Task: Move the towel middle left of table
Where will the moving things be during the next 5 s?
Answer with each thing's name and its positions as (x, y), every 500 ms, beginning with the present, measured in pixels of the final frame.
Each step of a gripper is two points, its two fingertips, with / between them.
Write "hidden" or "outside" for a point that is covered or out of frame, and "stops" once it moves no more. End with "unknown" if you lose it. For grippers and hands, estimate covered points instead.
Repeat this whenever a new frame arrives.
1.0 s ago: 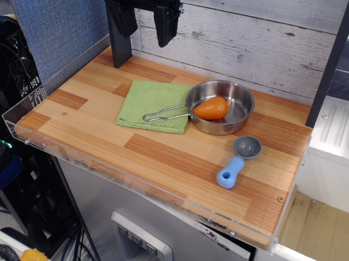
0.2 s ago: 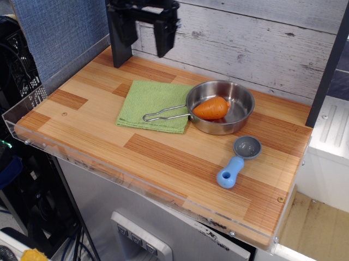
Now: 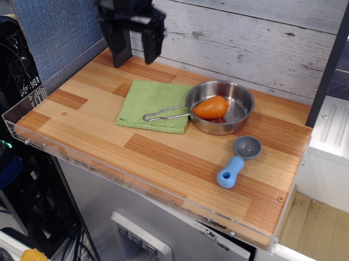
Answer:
green towel: (155, 107) (155, 107) (155, 107) (155, 107) (155, 107) (155, 107) (152, 108) (120, 110) (98, 103) (94, 102) (98, 105)
black gripper: (118, 53)/(150, 64) (124, 80)/(155, 90) (137, 90)/(167, 101) (140, 99)/(170, 111) (141, 107)/(168, 118) (141, 107)/(168, 118) (137, 107)/(165, 119) (104, 108)/(132, 119) (78, 96)/(107, 106) (75, 92)/(104, 102) (93, 76)/(121, 86)

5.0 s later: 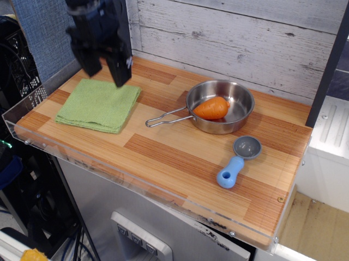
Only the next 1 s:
black gripper: (93, 76)/(121, 86) (90, 68)/(119, 79) (88, 60)/(118, 71)

